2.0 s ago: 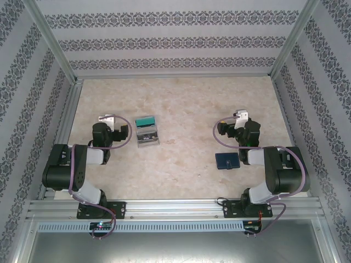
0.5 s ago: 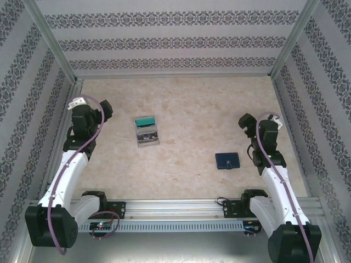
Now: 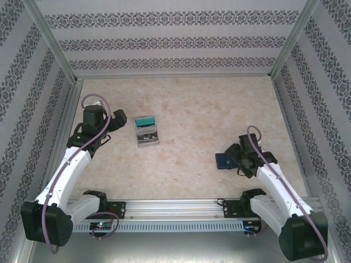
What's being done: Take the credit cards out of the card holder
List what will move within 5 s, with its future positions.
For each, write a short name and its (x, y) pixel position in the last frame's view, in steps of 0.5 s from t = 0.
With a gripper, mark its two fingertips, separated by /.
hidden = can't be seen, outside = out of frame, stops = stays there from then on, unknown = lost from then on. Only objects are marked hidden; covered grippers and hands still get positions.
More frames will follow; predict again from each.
navy blue card holder: (228, 161) (208, 150) (199, 144) (199, 144) (199, 144) (197, 144) (187, 144) (176, 149) (174, 151) (181, 151) (183, 151)
robot's left gripper: (103, 122)/(121, 115) (109, 126)/(127, 120) (110, 128)/(129, 122) (112, 128)/(131, 123) (115, 130)/(133, 124) (117, 130)/(135, 125) (149, 131)/(152, 129) (169, 142)/(169, 142) (172, 150)/(172, 150) (161, 144)/(172, 140) (155, 137)/(167, 133)
robot's right gripper: (231, 153)/(245, 168) (207, 142)/(223, 152) (180, 128)/(198, 132) (196, 138)/(206, 139) (197, 143)/(205, 144) (202, 143)/(202, 143) (188, 141)/(188, 141) (179, 150)/(179, 149) (178, 149)/(179, 149) (186, 141)/(186, 141) (185, 139)/(185, 139)

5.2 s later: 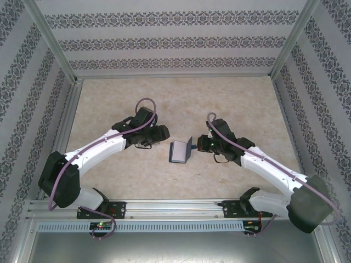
navy blue card holder: (181, 151) (183, 151) (185, 152) (184, 152) (186, 151) (191, 151) (192, 151) (184, 151) (179, 151) stops
robot's left gripper: (156, 139)/(167, 135) (162, 145)/(173, 141) (171, 151)/(179, 149) (177, 152)/(184, 150) (188, 150)/(195, 148) (196, 155)/(203, 154) (197, 155)/(203, 154) (180, 141)/(188, 139) (166, 151)/(174, 149) (167, 153)/(174, 150) (169, 152)/(177, 149)
robot's right gripper: (199, 143)/(199, 143) (203, 152)/(210, 153) (204, 152)/(205, 153) (204, 153)/(205, 153) (203, 152)/(207, 153) (208, 148)/(214, 150) (208, 148)/(211, 150) (203, 152)/(204, 152) (197, 151)/(197, 152) stops

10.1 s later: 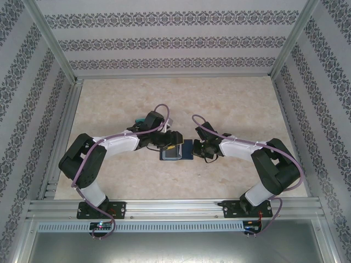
robot's left gripper: (177, 145)/(183, 142) (183, 147)/(190, 144) (173, 145)/(179, 143) (173, 149)/(178, 146) (173, 150)/(180, 147) (172, 150)/(179, 147) (173, 149)/(178, 147) (172, 148)/(178, 146) (175, 146)/(179, 144) (175, 150)/(179, 148) (176, 149)/(178, 148)
robot's right gripper: (194, 152)/(195, 153) (197, 147)/(199, 148) (192, 140)/(194, 140) (190, 140)/(195, 141) (184, 134)/(191, 134) (185, 143)/(188, 143) (189, 151)/(191, 151) stops

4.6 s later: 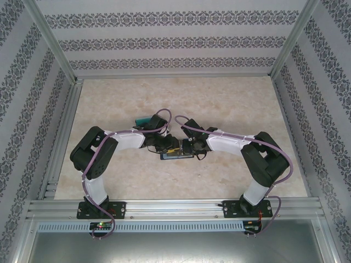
black VIP credit card: (184, 148) (183, 148) (182, 148) (176, 147) (169, 146) (162, 141) (156, 131) hidden (148, 136) hidden hidden
robot's left gripper: (175, 150)/(179, 148) (177, 149)/(178, 149) (176, 149)/(177, 149) (171, 148)/(172, 148) (165, 147)/(165, 147) (161, 142)/(161, 142) (151, 128)/(151, 128) (144, 125)/(145, 125) (145, 134)/(145, 135) (144, 137)/(144, 138) (145, 138)/(145, 138)
robot's right gripper: (188, 151)/(189, 151) (188, 151)/(189, 151) (188, 151)/(189, 151) (187, 151)/(189, 151) (187, 151)/(189, 151) (186, 146)/(192, 147) (184, 125)/(198, 126) (187, 119)/(203, 122) (188, 120)/(204, 123) stops

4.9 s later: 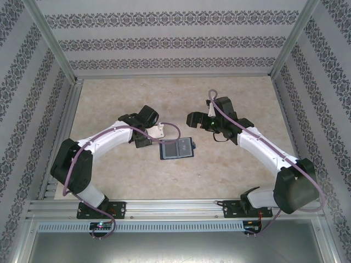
robot's left gripper: (145, 138)/(145, 138) (145, 135)/(146, 138) (145, 118)/(151, 128) (139, 111)/(158, 119) (145, 141)/(157, 139) (161, 151)/(161, 151) (162, 155)/(163, 155) stops
robot's right gripper: (189, 120)/(205, 123) (190, 120)/(206, 124) (188, 122)/(204, 125) (182, 138)/(191, 139) (182, 149)/(191, 149) (185, 149)/(192, 149) (184, 150)/(191, 151) (183, 147)/(190, 148) (184, 145)/(189, 146) (178, 144)/(184, 145) (184, 143)/(190, 143)

